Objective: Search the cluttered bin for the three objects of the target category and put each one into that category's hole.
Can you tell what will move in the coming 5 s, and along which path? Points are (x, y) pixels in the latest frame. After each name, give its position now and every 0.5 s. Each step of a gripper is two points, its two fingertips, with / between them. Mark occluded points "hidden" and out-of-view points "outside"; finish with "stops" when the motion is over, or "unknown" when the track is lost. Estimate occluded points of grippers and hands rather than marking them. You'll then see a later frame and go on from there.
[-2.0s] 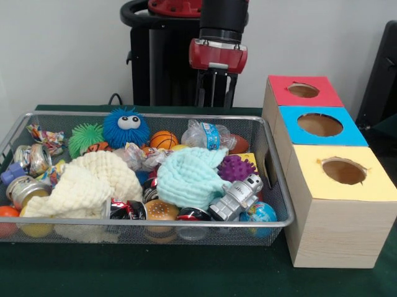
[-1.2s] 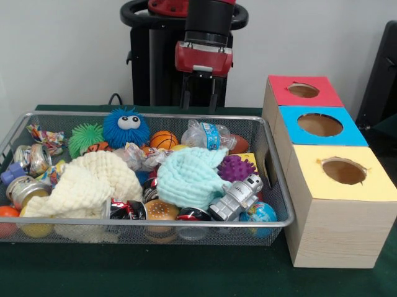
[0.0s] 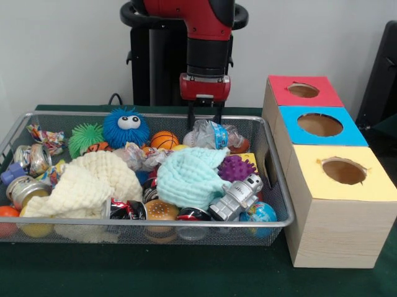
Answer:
gripper: (211, 129)/(192, 128) (218, 126)/(199, 125) (222, 119)/(203, 118) (222, 116)/(202, 116) (227, 123)/(207, 123) (228, 130)/(207, 130) (225, 130)/(205, 128) (228, 121)/(210, 118) (233, 105)/(217, 101) (225, 104)/(210, 100) (218, 106)/(204, 100)

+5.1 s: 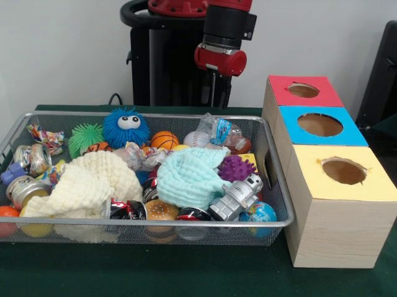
gripper: (218, 106)/(204, 100) (220, 107)/(206, 102) (221, 111)/(208, 105) (219, 113)/(207, 107) (219, 114)/(208, 107) (223, 114)/(212, 106) (234, 102)/(223, 95) (229, 100)/(219, 92) (219, 104)/(210, 95) (218, 112)/(209, 103) (223, 121)/(214, 112)

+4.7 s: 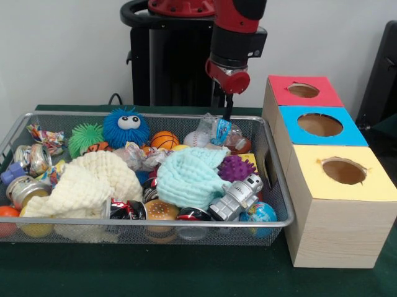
gripper: (221, 117)/(212, 108) (223, 124)/(214, 115) (224, 132)/(214, 123) (222, 132)/(213, 123) (224, 131)/(214, 122) (231, 121)/(221, 112) (238, 106)/(227, 98) (228, 103)/(217, 95) (229, 104)/(218, 95) (230, 105)/(219, 96) (228, 111)/(216, 102)

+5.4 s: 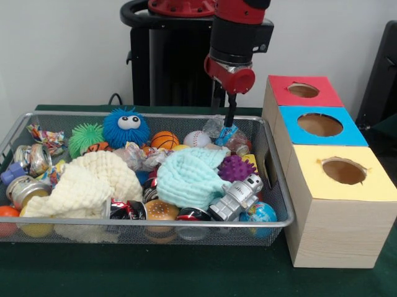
crushed clear plastic bottle with blue label: (226, 135) (226, 135) (230, 134) (232, 133) (241, 129) (251, 126) (249, 121) stops
gripper: (223, 122)/(212, 112) (221, 137)/(210, 128) (222, 150)/(212, 141) (224, 150)/(213, 141) (234, 145)/(219, 138) (248, 133)/(230, 130) (255, 128)/(236, 127) (256, 127)/(236, 127) (252, 127)/(237, 127) (252, 126)/(237, 126) (250, 125)/(239, 124)

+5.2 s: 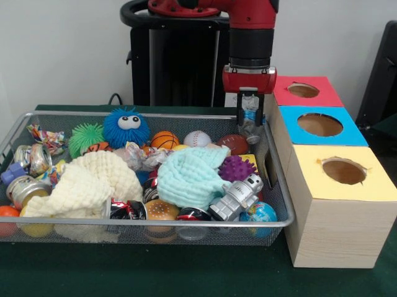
crushed clear plastic bottle with blue label: (250, 118) (250, 114) (251, 108) (256, 103) (258, 98) (263, 93) (267, 87) (271, 84) (271, 84) (268, 86) (264, 86)
gripper: (251, 124)/(240, 123) (254, 121)/(252, 121) (254, 116)/(252, 115) (258, 110)/(256, 110) (261, 104)/(259, 104) (267, 102)/(265, 102) (272, 95)/(270, 95) (276, 91)/(274, 91) (277, 90)/(275, 90) (272, 91)/(270, 91) (269, 92)/(267, 92)

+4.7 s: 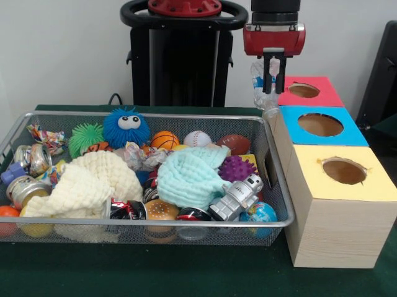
crushed clear plastic bottle with blue label: (265, 87) (264, 85) (263, 77) (268, 71) (271, 69) (280, 67) (292, 66) (298, 66) (298, 69) (301, 73) (311, 74)
gripper: (270, 92)/(268, 92) (268, 91)/(266, 91) (268, 82)/(266, 82) (274, 77)/(272, 77) (276, 74)/(274, 74) (288, 71)/(286, 72) (299, 70)/(297, 70) (306, 70)/(304, 70) (306, 74)/(304, 75) (308, 79)/(306, 79) (319, 80)/(317, 80)

